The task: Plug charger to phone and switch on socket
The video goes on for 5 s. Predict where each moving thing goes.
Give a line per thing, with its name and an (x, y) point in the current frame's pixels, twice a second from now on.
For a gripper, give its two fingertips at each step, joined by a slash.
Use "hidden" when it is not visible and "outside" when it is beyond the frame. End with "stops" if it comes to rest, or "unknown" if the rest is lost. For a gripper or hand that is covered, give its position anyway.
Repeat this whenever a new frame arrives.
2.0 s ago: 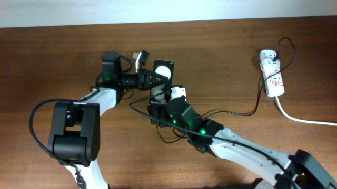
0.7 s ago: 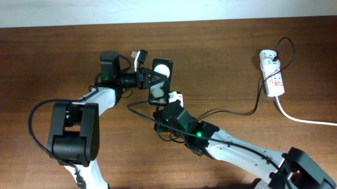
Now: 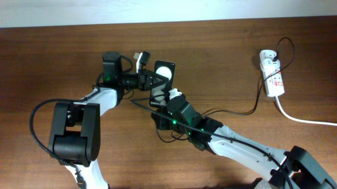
black smartphone: (162, 84) (162, 85) (162, 94) (163, 101) (168, 101) (168, 101) (163, 99) (163, 99) (163, 99) (163, 99) (170, 100)
robot's left gripper: (168, 81)/(168, 81) (167, 80)/(167, 80) (156, 92)/(157, 91) (168, 98)/(169, 98) (161, 96)/(169, 95) (160, 95)/(170, 94) (153, 96)/(153, 96) (145, 93)/(145, 93) (148, 93)/(149, 93) (152, 94)/(152, 94) (160, 96)/(160, 96)
robot's right gripper: (152, 115)/(155, 115) (146, 113)/(166, 115) (189, 105)/(209, 114) (206, 103)/(228, 110) stops

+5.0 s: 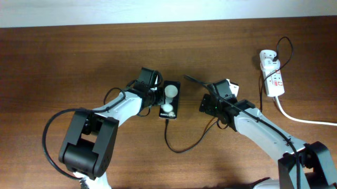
robot's left gripper: (160, 96)/(160, 96) (134, 94)/(154, 90) stops
robot's right gripper: (206, 103)/(229, 110) (203, 106)/(225, 114) (269, 82)/(290, 102) (277, 73)/(295, 91) (283, 75)/(299, 93) (280, 72)/(294, 91) (279, 70)/(290, 90) (279, 72)/(291, 91) (278, 72)/(289, 91) (277, 72)/(289, 91) (273, 75)/(285, 94)

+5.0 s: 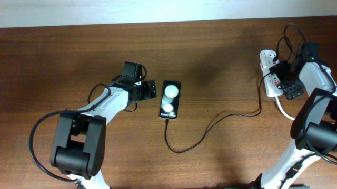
robot's left gripper: (133, 94)/(154, 90) (133, 94)/(154, 90) (133, 94)/(154, 90) (133, 94)/(154, 90) (133, 94)/(154, 90) (132, 95)/(153, 91) (119, 110)/(142, 106) (125, 109)/(148, 109) (117, 118)/(140, 119) (109, 137)/(133, 136) (88, 123)/(116, 121)
robot's right gripper: (273, 75)/(285, 94) (273, 94)/(287, 113) (270, 88)/(292, 96) stops

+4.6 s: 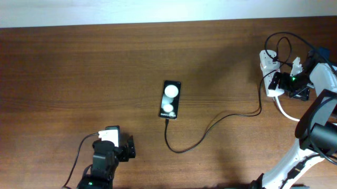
robot's left gripper: (108, 138)/(132, 137) (86, 121)/(114, 119) stops
robot's right gripper: (269, 88)/(291, 96) (269, 88)/(291, 96) (269, 88)/(291, 96) (269, 88)/(291, 96) (269, 88)/(291, 96) (277, 79)/(301, 87) (272, 49)/(307, 49) (235, 93)/(264, 88) (226, 116)/(250, 112) (221, 106)/(244, 101) (220, 114)/(244, 108)

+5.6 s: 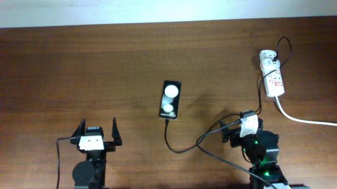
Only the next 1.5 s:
robot's right gripper: (221, 121)/(244, 114) (226, 121)/(251, 114) (228, 118)/(256, 110) (229, 118)/(256, 110)

